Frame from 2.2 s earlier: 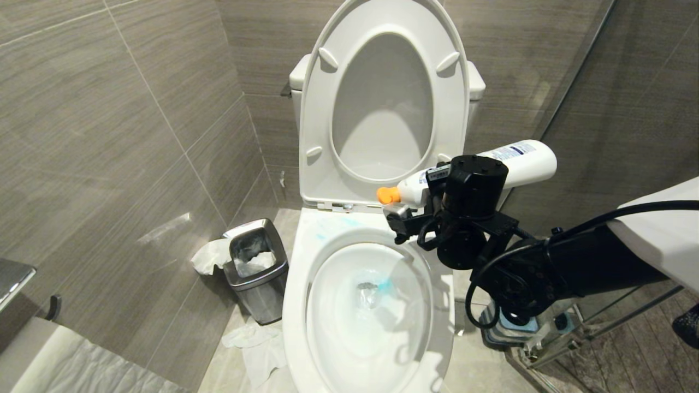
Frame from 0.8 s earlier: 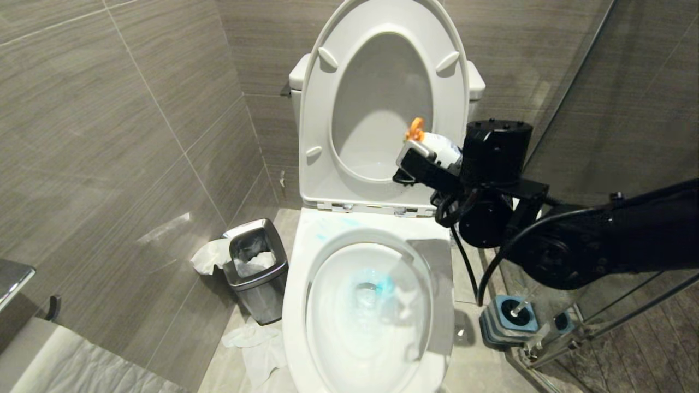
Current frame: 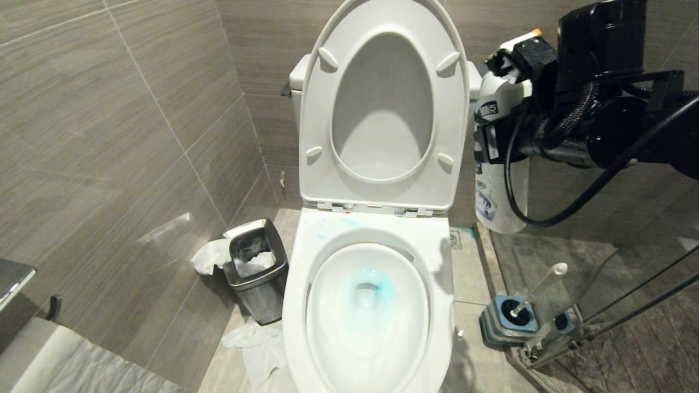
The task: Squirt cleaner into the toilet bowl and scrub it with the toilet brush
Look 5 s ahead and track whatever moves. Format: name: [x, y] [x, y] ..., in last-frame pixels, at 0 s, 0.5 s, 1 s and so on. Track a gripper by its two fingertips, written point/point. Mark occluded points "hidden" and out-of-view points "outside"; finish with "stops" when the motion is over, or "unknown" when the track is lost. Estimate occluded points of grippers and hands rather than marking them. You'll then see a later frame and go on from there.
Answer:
white cleaner bottle with orange cap: [502, 147] [540, 148] [555, 150] [560, 161] [559, 169] [556, 176] [545, 176] [532, 175] [520, 173] [516, 165] hidden
toilet brush with dark bristles: [529, 299] [529, 299] [529, 299] [529, 299] [530, 296] [533, 293] [543, 284] [556, 274] [573, 265] [598, 258] [618, 251]
robot's right gripper: [481, 131]/[513, 121] [529, 128]/[561, 125] [540, 130]/[571, 128] [546, 142]/[574, 141] [547, 153]/[575, 153] [543, 162]/[570, 162] [532, 165]/[558, 165] [522, 165]/[546, 165] [510, 159]/[533, 158] [495, 152]/[517, 151] [490, 139]/[512, 137]

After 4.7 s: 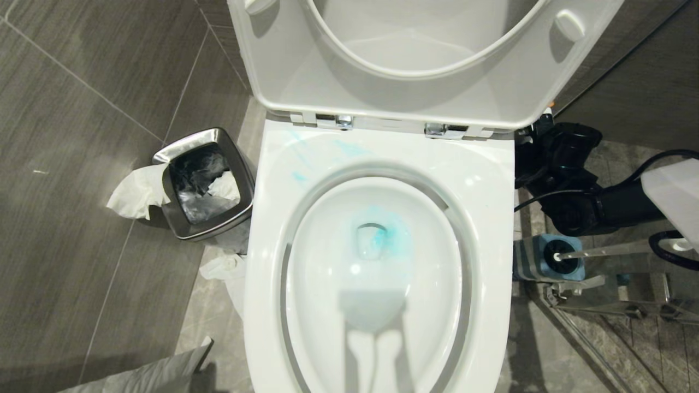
toilet brush with dark bristles: [609, 255] [625, 247] [631, 245] [637, 243] [638, 242] [638, 242] [638, 242] [638, 242] hidden hidden hidden
robot's right gripper: [492, 142]/[514, 140] [491, 132]/[513, 130] [493, 116]/[516, 114] [495, 109]/[518, 108] [494, 104]/[517, 103] [492, 109]/[514, 107] [483, 120]/[514, 118] [477, 139]/[516, 135] [479, 176]/[523, 172] [516, 197]/[550, 194] [558, 228]/[560, 228]

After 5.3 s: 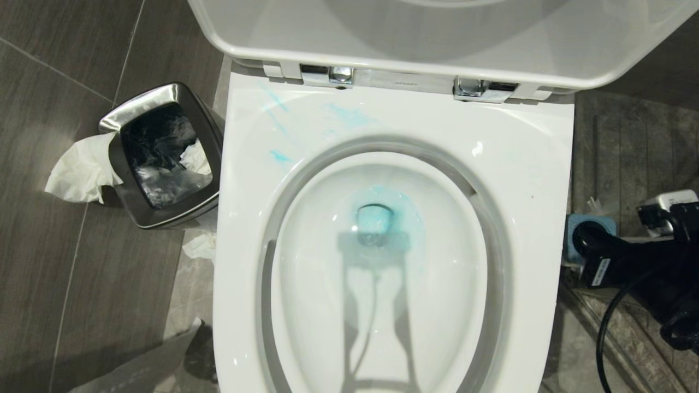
robot's right gripper: [581, 231]/[582, 231] [661, 206]/[663, 206] [693, 180]/[695, 180] [643, 278]/[644, 278] [649, 334]/[651, 333] [680, 303]/[681, 303] [659, 303]/[675, 305] [631, 284]/[685, 288] [627, 256]/[692, 261] [626, 233]/[692, 233] [637, 223]/[694, 222]

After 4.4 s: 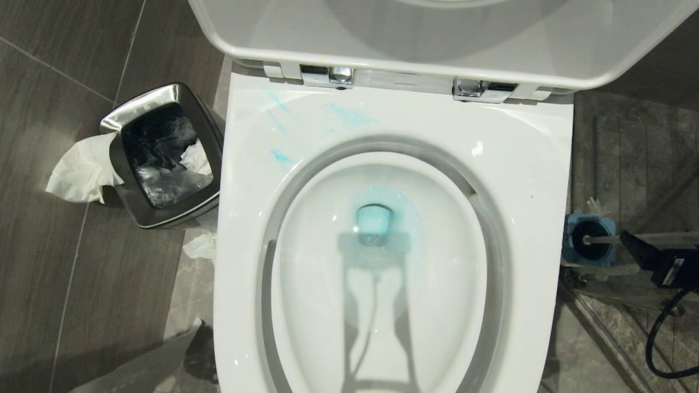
toilet brush with dark bristles: [638, 240] [638, 236] [638, 232] [640, 230] [645, 229] [651, 225] [660, 232] [670, 238] [690, 241] [678, 239] [666, 172]
robot's right gripper: [624, 238]/[690, 239] [632, 224]/outside [656, 221]/[676, 220] [668, 216]/[681, 216] [686, 212]/outside outside outside outside/[609, 69] outside stops

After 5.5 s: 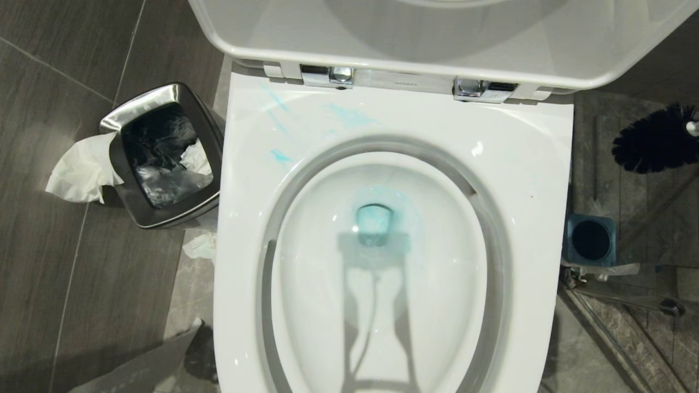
white cleaner bottle with orange cap: hidden hidden hidden [479, 182] [473, 193] [463, 211] [454, 226] [453, 228] [453, 228] [453, 229] [448, 244]
toilet brush with dark bristles: [666, 136] [663, 153] [663, 156] [665, 158] [665, 172] [663, 195] [660, 196] [625, 186] [557, 159] [461, 179] [428, 199]
robot's right gripper: outside outside outside outside outside outside outside outside [584, 95]/[597, 96] [463, 142]/[474, 141] [427, 166]/[437, 165]

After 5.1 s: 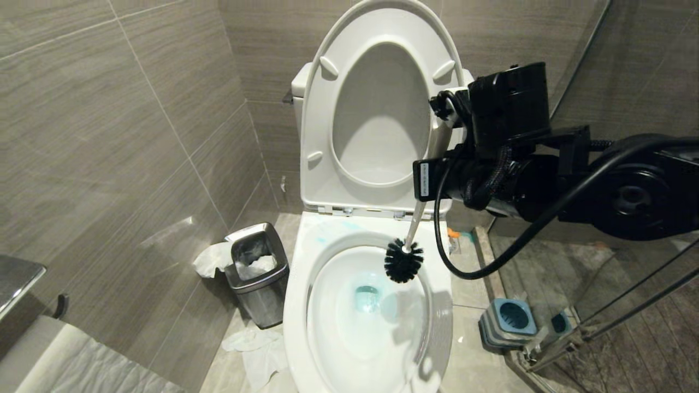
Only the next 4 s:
toilet brush with dark bristles: [421, 204] [400, 225] [385, 239] [377, 243] [369, 247] [363, 254] [361, 264] [368, 260] [374, 256]
robot's right gripper: [423, 170]/[432, 169] [405, 183]/[414, 182] [384, 211]/[391, 211] [374, 224]/[381, 223] [369, 227]/[376, 227] [373, 212]/[381, 212] [367, 232]/[374, 231] [372, 228]/[380, 228] [383, 221]/[391, 220]

